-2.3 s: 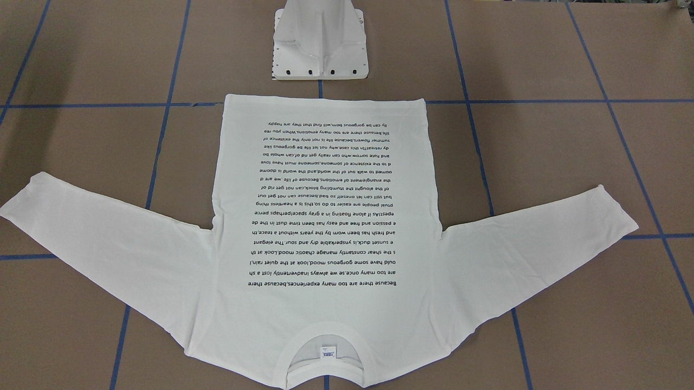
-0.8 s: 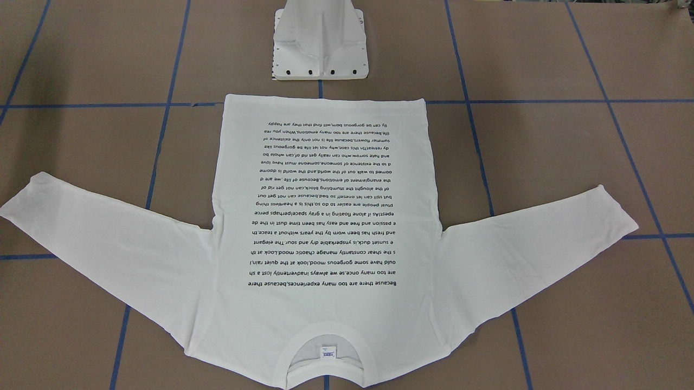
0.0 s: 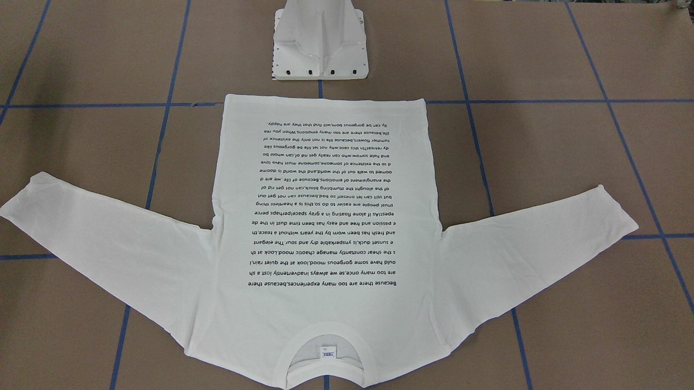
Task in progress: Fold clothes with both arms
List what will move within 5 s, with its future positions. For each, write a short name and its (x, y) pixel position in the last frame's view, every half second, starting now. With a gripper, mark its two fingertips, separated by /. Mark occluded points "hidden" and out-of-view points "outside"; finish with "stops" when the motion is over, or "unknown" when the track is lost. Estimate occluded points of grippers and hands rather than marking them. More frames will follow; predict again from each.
robot's right gripper: outside (3, 188)/outside (13, 200)/outside (11, 210)/outside (20, 212)/outside (23, 212)/outside (22, 212)/outside (20, 212)/outside (15, 211)/(14, 211) (8, 198)/(7, 198) (54, 181)/(52, 181)

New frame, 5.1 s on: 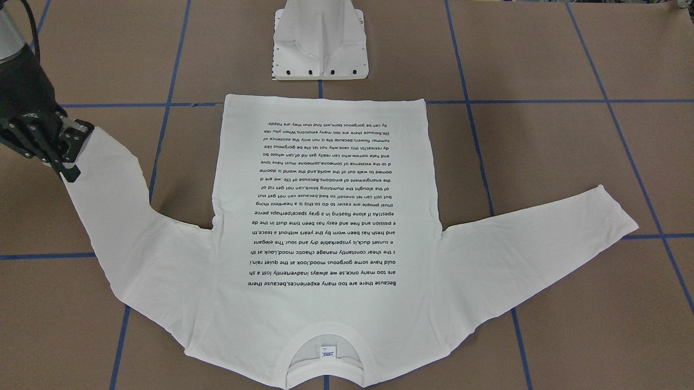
white long-sleeve shirt with black text: (321, 241) (341, 244) (350, 245) stops
robot's left gripper: outside outside outside outside outside outside outside outside/(654, 137) (677, 185)/(632, 167) (637, 196)/(599, 176) (621, 198)/(586, 178)
robot's right gripper: (73, 179)/(71, 179) (211, 192)/(210, 192) (366, 225)/(365, 225) (390, 226)/(389, 226) (426, 224)/(398, 219) (416, 237)/(369, 225) (319, 244)/(268, 237) (171, 211)/(116, 215) (48, 183)/outside outside outside

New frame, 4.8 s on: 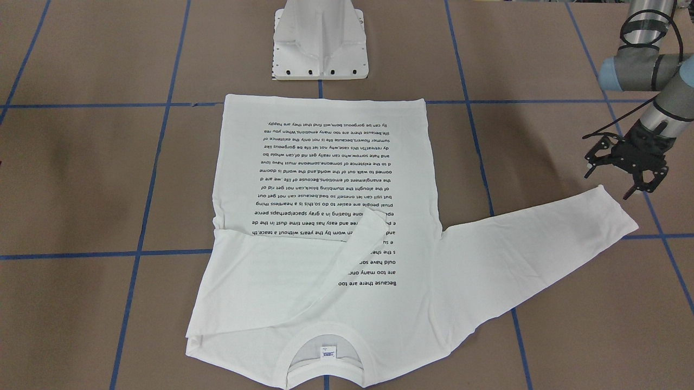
white long-sleeve shirt with black text: (354, 245) (354, 245) (354, 245) (353, 245) (352, 246) (347, 246) (338, 245) (330, 244) (324, 243) stops
robot's left gripper: (622, 198)/(587, 178) (621, 198)/(588, 179) (615, 197)/(593, 185) (600, 194)/(600, 194) (591, 197)/(590, 196) (560, 209)/(559, 209) (458, 219)/(457, 219) (333, 210)/(332, 209) (283, 185)/(282, 184) (276, 178)/(275, 177) (300, 170)/(266, 149)

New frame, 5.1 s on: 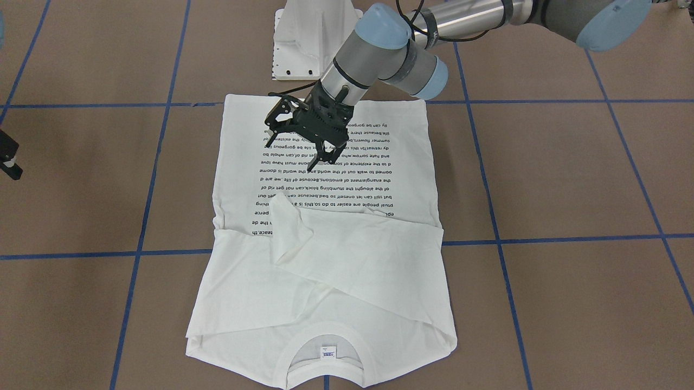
robot's left gripper: (309, 169)/(272, 146) (376, 167)/(338, 142) (461, 180)/(423, 151) (484, 180)/(446, 150) stops
robot's right gripper: (19, 177)/outside (143, 195)/(92, 200) (242, 215)/(196, 211) (298, 244)/(257, 234) (318, 235)/(282, 226) (313, 241)/(296, 237) (314, 240)/(299, 236) (313, 238)/(302, 235) (304, 236)/(304, 236) (274, 233)/(274, 233) (226, 226)/(226, 226)

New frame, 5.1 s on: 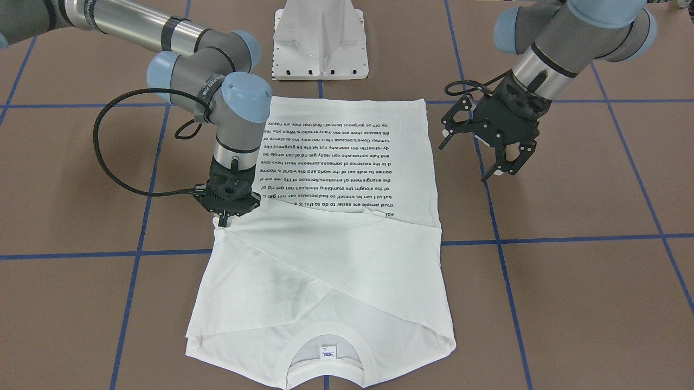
robot's left gripper: (481, 179)/(442, 149) (480, 178)/(441, 150) (455, 165)/(416, 144) (441, 122)/(406, 108) (437, 104)/(404, 98) (434, 101)/(403, 97) (433, 103)/(403, 100) (430, 106)/(402, 104) (426, 108)/(403, 106) (420, 108)/(406, 106) (411, 105)/(410, 105)
robot's right gripper: (223, 225)/(223, 225) (244, 221)/(216, 218) (242, 163)/(198, 160) (243, 105)/(204, 103) (230, 96)/(194, 95) (226, 96)/(191, 96) (226, 97)/(191, 97) (227, 97)/(192, 97) (227, 97)/(192, 97) (227, 98)/(192, 98) (232, 98)/(198, 98)

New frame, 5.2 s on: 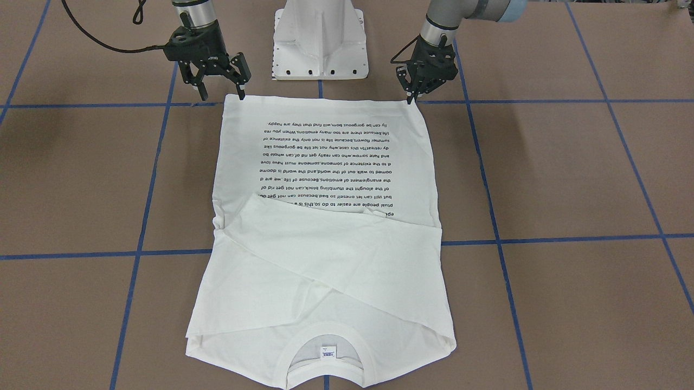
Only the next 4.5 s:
white long-sleeve shirt with black text: (324, 243) (324, 243) (324, 243) (324, 243) (324, 243) (323, 239) (317, 229) (313, 221) (310, 213) (306, 206)
robot's left gripper: (410, 104)/(409, 104) (402, 100)/(401, 100) (401, 99)/(400, 99) (401, 99)/(400, 99) (401, 100)/(400, 99) (401, 99)/(400, 99) (398, 93)/(397, 93) (402, 38)/(401, 38) (402, 36)/(400, 36) (415, 100)/(413, 100)
robot's right gripper: (242, 100)/(208, 101) (254, 100)/(222, 100) (249, 105)/(222, 104) (247, 106)/(221, 106) (246, 105)/(225, 105) (237, 106)/(235, 106) (232, 93)/(231, 93) (201, 36)/(199, 36) (194, 37)/(193, 37) (179, 89)/(177, 88)

